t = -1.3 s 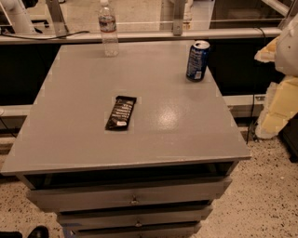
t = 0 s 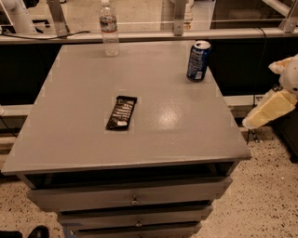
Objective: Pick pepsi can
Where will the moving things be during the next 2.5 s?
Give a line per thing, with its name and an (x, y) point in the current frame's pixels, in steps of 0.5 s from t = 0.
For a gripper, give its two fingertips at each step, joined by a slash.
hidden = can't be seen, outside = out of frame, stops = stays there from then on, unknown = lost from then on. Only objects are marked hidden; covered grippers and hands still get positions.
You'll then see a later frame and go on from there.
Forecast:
robot gripper: (245, 124)/(270, 66) (229, 103)/(262, 61) (210, 87)/(244, 56) (195, 76)/(225, 53) (191, 72)/(211, 54) (186, 67)/(197, 55)

